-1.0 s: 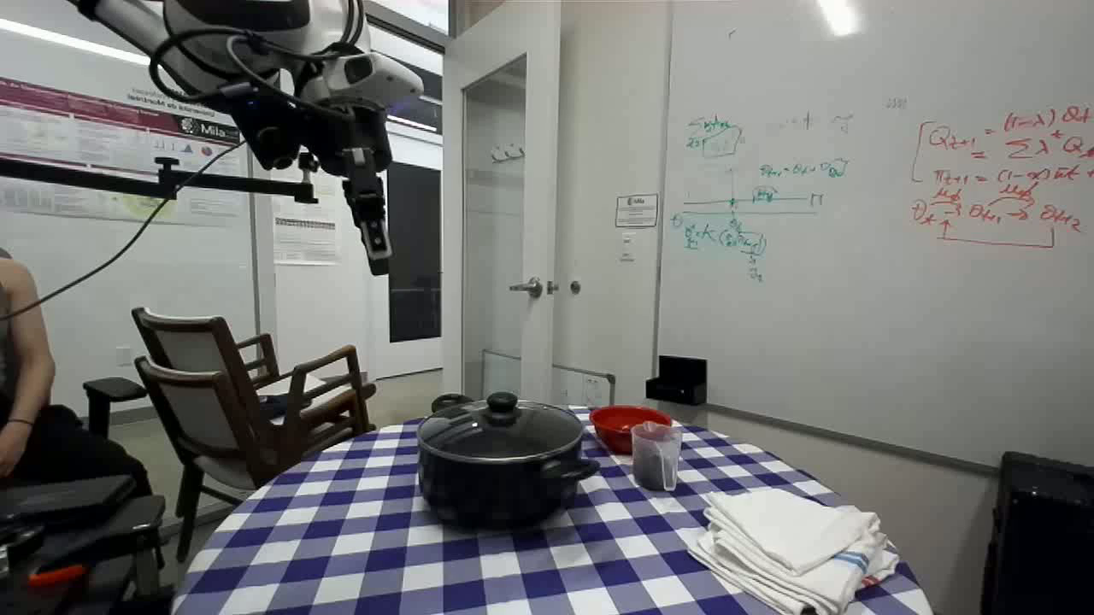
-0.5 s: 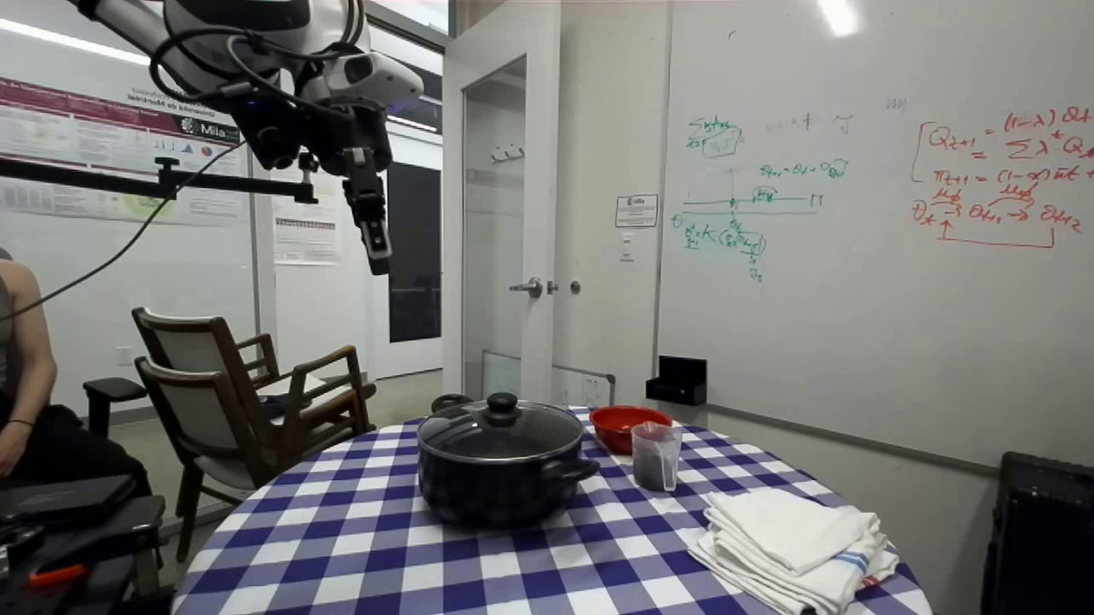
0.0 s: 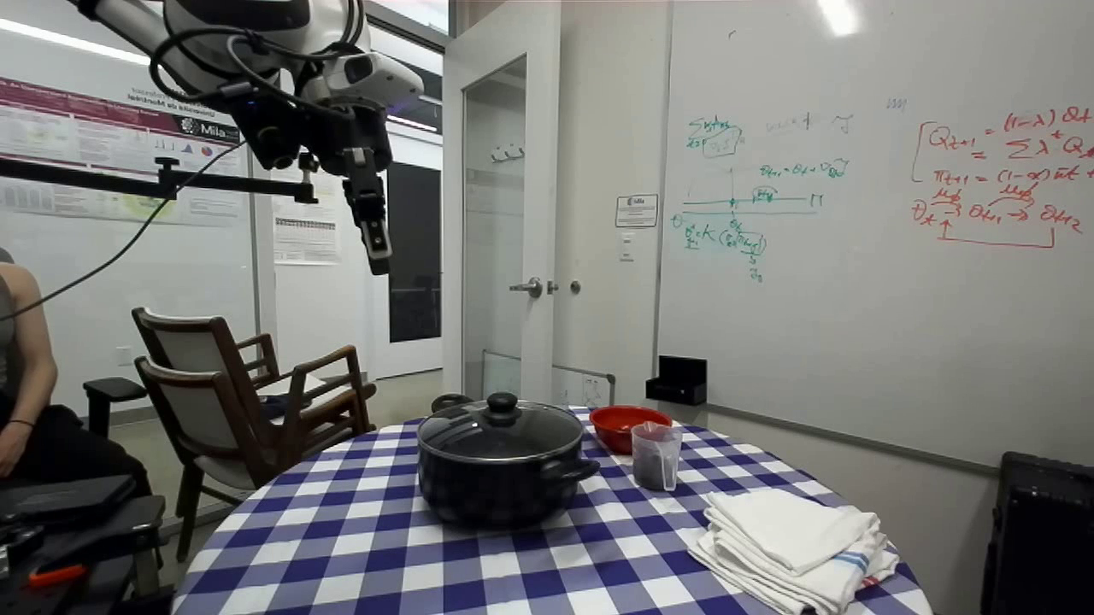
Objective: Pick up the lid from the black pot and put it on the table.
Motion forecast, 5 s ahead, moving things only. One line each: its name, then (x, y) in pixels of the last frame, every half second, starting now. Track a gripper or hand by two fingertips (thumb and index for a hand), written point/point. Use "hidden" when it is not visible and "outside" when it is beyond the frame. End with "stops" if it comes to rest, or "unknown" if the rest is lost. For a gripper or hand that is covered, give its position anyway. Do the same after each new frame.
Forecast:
glass pot lid with black knob: (501, 429) (501, 429) (501, 429) (501, 429) (501, 429) (501, 429) (501, 429) (501, 428) (501, 428) (501, 427) (470, 431)
white VR controller: hidden hidden (91, 386) (96, 401) (86, 413) (77, 415) (69, 418) (62, 412) (55, 403) (49, 395) hidden
human hand on the right: outside outside (96, 389)/(118, 389) (98, 405)/(123, 406) (87, 417)/(114, 419) (77, 420)/(104, 423) (69, 423)/(96, 425) (62, 417)/(89, 418) (57, 407)/(83, 408) (51, 398)/(77, 398) outside
gripper: (385, 257)/(385, 274) (411, 273)/(401, 286) (475, 327)/(447, 329) (516, 358)/(479, 356) (530, 387)/(490, 380) (530, 404)/(489, 395) (527, 405)/(487, 395) (527, 410)/(487, 397) (521, 413)/(491, 402) (514, 413)/(493, 406) (515, 393)/(495, 387)

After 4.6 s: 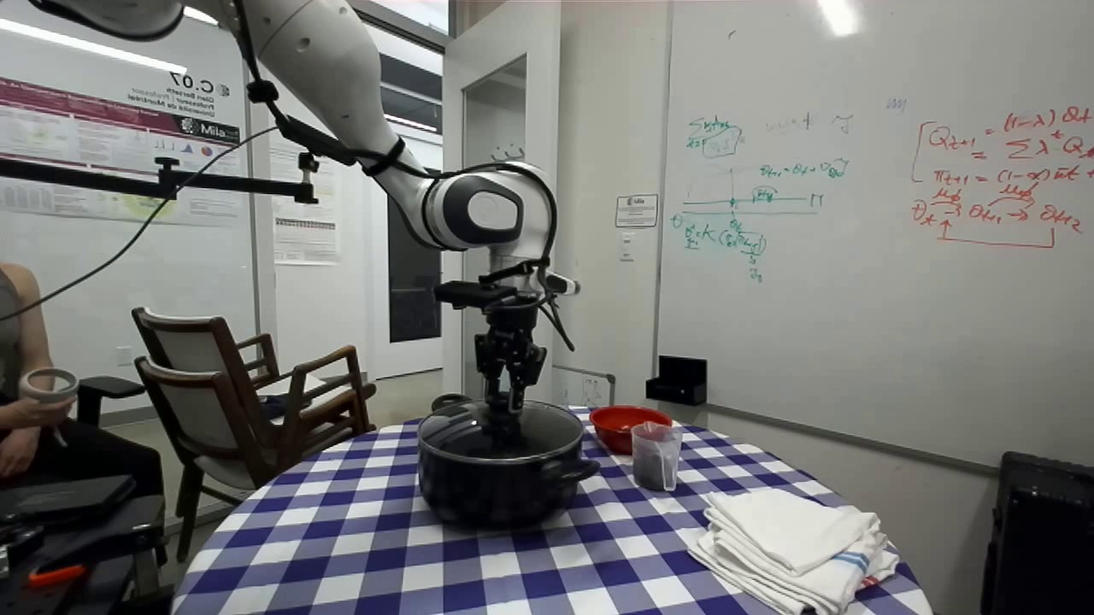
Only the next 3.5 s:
glass pot lid with black knob: (501, 427) (462, 432) (424, 437) (370, 484) (350, 551) (372, 577) (386, 591) (400, 605)
gripper: (513, 413)/(493, 405) (516, 380)/(495, 375) (465, 366)/(452, 361) (372, 452)/(382, 436) (344, 534)/(376, 504) (365, 575)/(399, 540) (381, 602)/(412, 567) (384, 613)/(421, 572)

